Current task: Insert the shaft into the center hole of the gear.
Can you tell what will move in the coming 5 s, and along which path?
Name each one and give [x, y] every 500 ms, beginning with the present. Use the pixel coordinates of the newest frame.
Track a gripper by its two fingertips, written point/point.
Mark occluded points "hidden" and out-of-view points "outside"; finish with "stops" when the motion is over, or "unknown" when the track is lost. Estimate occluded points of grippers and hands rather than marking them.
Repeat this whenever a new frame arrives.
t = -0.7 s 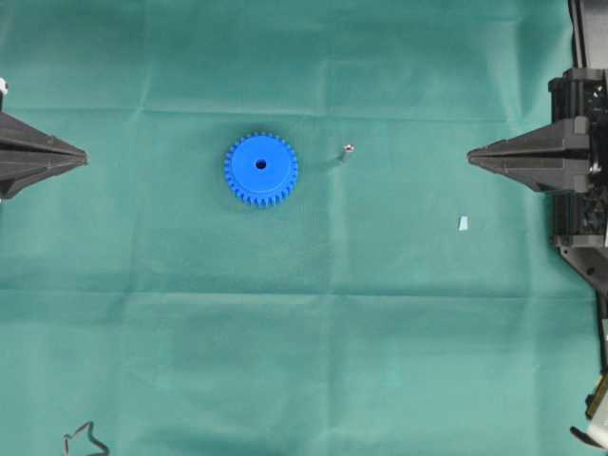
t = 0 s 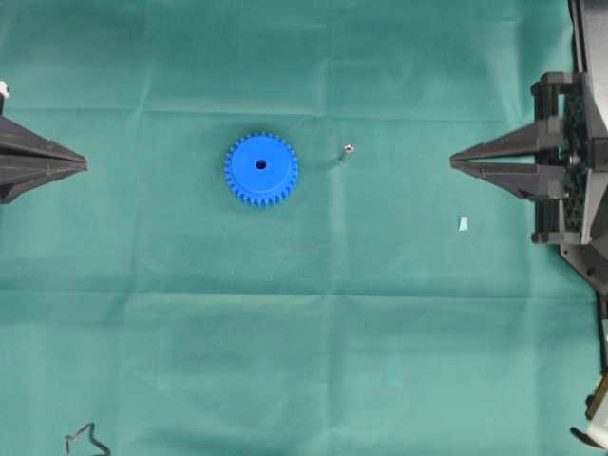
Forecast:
small metal shaft: [347, 154] [347, 154] [347, 154] [347, 154] [347, 153] [347, 152] [341, 147] [334, 141] [313, 139] [267, 145] [265, 150]
robot's right gripper: [462, 171]/[461, 147] [450, 173]/[455, 95] [366, 160]/[381, 97] [334, 162]/[354, 111] [337, 162]/[352, 123] [341, 152]/[345, 143] [346, 142]/[349, 133] [353, 136]/[356, 126] [295, 146]/[297, 135] [261, 147]/[263, 137] [260, 156]/[262, 146]

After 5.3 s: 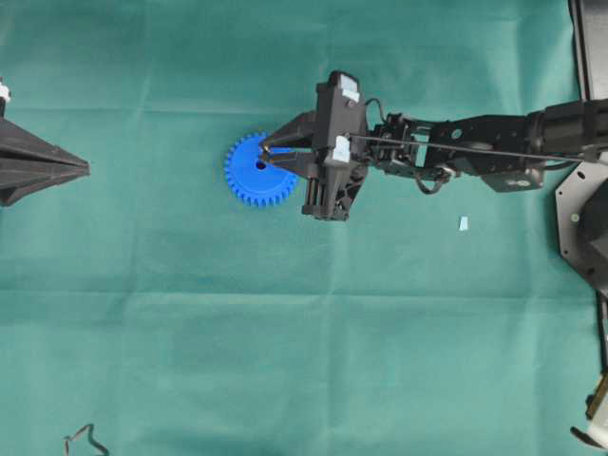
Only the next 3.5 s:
robot's right gripper: [259, 154]/[262, 144] [252, 157]/[254, 147] [250, 157]/[252, 147] [252, 155]/[254, 145] [253, 159]/[255, 149] [251, 158]/[254, 148] [253, 165]/[255, 156] [253, 167]/[256, 157]

